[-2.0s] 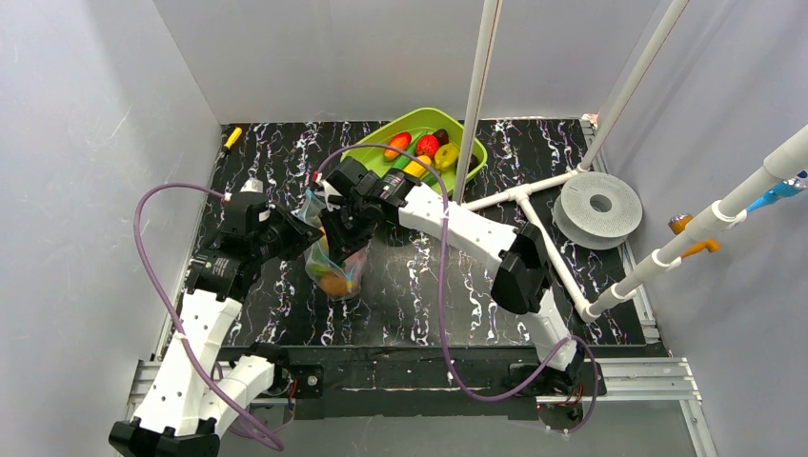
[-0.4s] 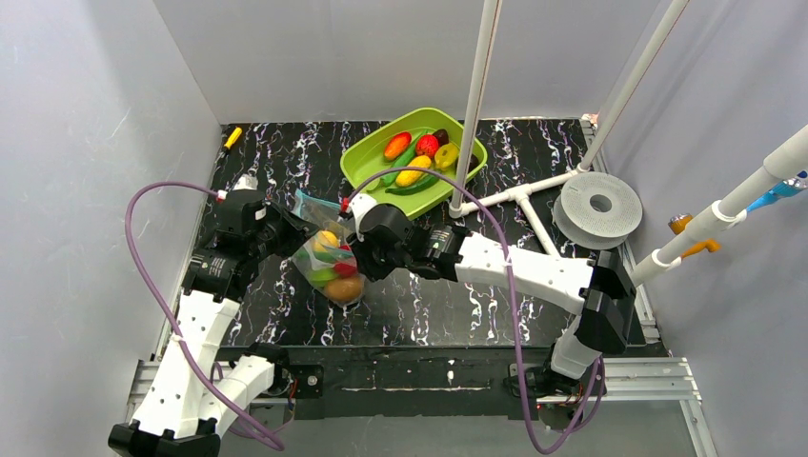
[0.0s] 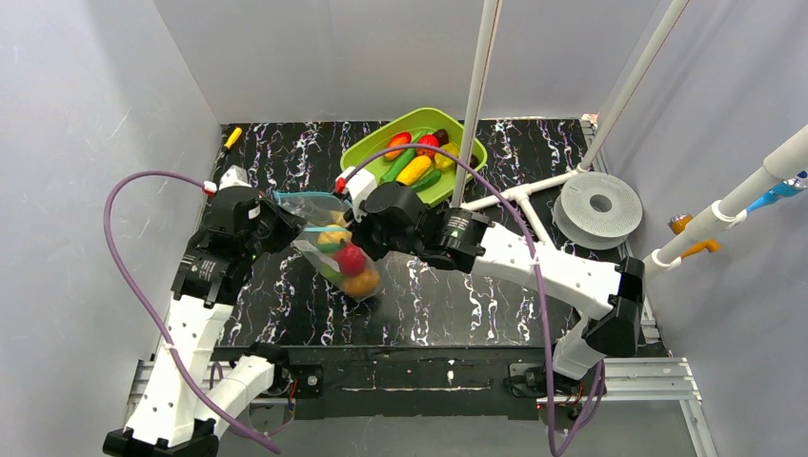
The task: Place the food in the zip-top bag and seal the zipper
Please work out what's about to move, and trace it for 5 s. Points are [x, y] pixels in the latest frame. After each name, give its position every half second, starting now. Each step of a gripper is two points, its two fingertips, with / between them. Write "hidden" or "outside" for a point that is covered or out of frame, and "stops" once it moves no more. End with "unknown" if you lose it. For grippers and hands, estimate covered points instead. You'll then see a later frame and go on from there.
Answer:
clear zip-top bag: [333, 245] [336, 258] [338, 260] [327, 258] [314, 255] [307, 253] stops
robot's left gripper: [301, 219]/[301, 219] [289, 234]/[295, 230] [306, 241]/[311, 236] [298, 236]/[298, 236] [283, 232]/[283, 232] [279, 230]/[279, 230] [283, 230]/[283, 230] stops
robot's right gripper: [354, 238]/[356, 236] [351, 250]/[353, 247] [352, 253]/[353, 250] [334, 246]/[355, 219] [343, 171]/[379, 147] [373, 168]/[403, 153] [398, 189]/[414, 174] [406, 199]/[419, 179] [396, 180]/[419, 159] [393, 159]/[421, 145] [401, 172]/[427, 160]

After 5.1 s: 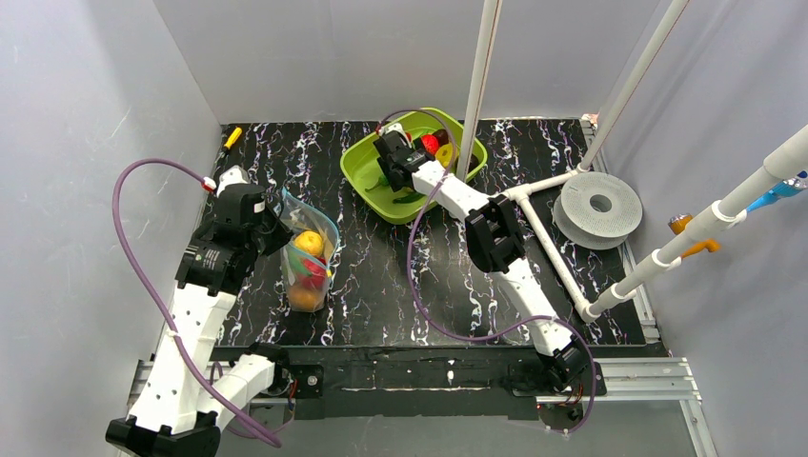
yellow squash: hidden hidden hidden [352, 187] [337, 203] [316, 224] [316, 235] [317, 247] stops
robot's right gripper: [405, 180]/[429, 169] [410, 179]/[425, 171] [387, 152]/[404, 143] [350, 188]/[367, 177] [308, 239]/[322, 230] [306, 227]/[323, 219] [303, 228]/[326, 215] [336, 197]/[367, 175] [389, 151]/[428, 145] [390, 174]/[423, 167] [403, 193]/[434, 187]

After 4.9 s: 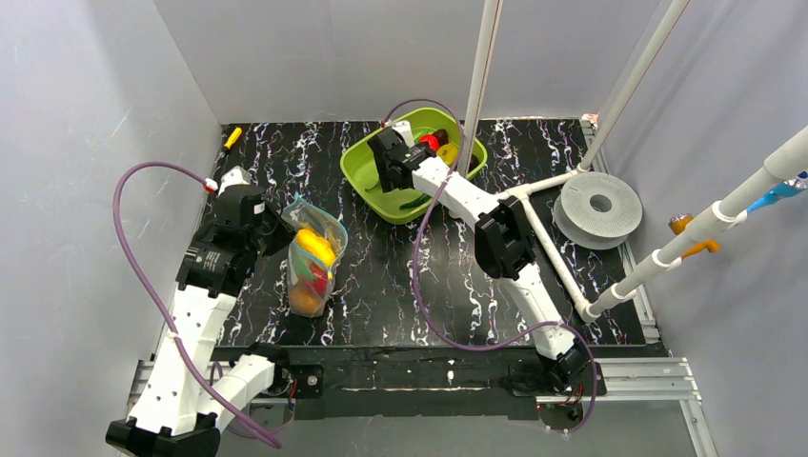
dark green chili pepper: [418, 199] hidden hidden hidden [416, 202] [413, 201] [411, 201] [403, 185] [386, 207] [340, 243] [332, 240]
robot's right gripper: [397, 183]/[428, 177] [403, 201]/[434, 196] [396, 217]/[417, 213] [400, 211]/[418, 206] [403, 186]/[435, 181] [409, 192]/[441, 188] [411, 195]/[423, 193] [407, 187]/[415, 186] [387, 165]/[394, 163] [344, 225]/[349, 223] [321, 241]/[327, 240]

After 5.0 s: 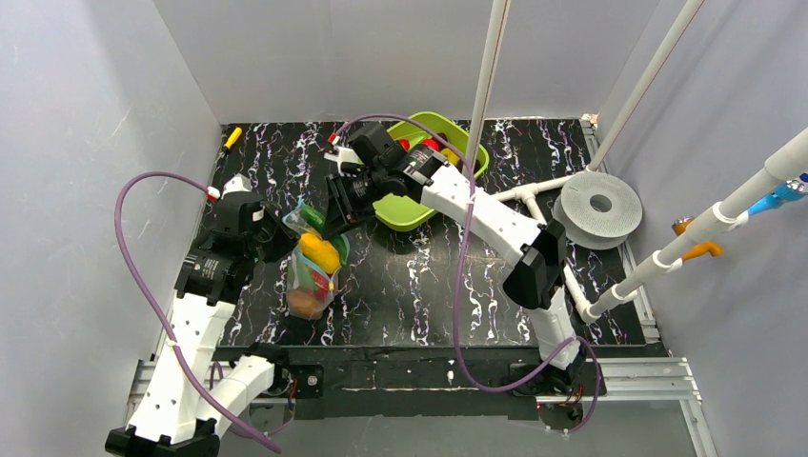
dark green chili pepper: [333, 240] [321, 245] [313, 256] stops
dark purple round fruit: [472, 165] [472, 165] [472, 165] [472, 165] [472, 165] [472, 165] [472, 165] [471, 165] [466, 162] [464, 157] [470, 147]
robot's right gripper: [322, 237]/[329, 236] [309, 232]/[327, 228] [317, 228]/[339, 218] [340, 198]/[365, 179] [431, 217]/[456, 205] [488, 205]/[508, 210] [475, 145]/[496, 153] [460, 148]/[481, 152] [457, 161]/[481, 158] stops

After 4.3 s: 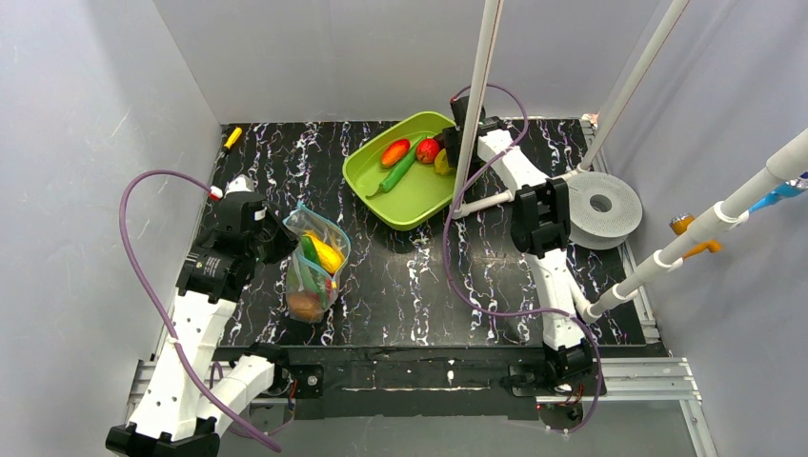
dark purple round fruit: [462, 160] [468, 151] [474, 141] [480, 131] [494, 167] [486, 221] [412, 230] [344, 232] [330, 248] [331, 261] hidden
robot's right gripper: [456, 163]/[480, 159] [458, 164]/[480, 159] [452, 153]/[474, 151] [463, 119]/[486, 123] [487, 163]/[512, 166] [474, 224]/[499, 224] [376, 234]/[398, 222] [320, 230]/[340, 212] [314, 240]/[336, 219] [322, 244]/[345, 221] [331, 289]/[344, 270]

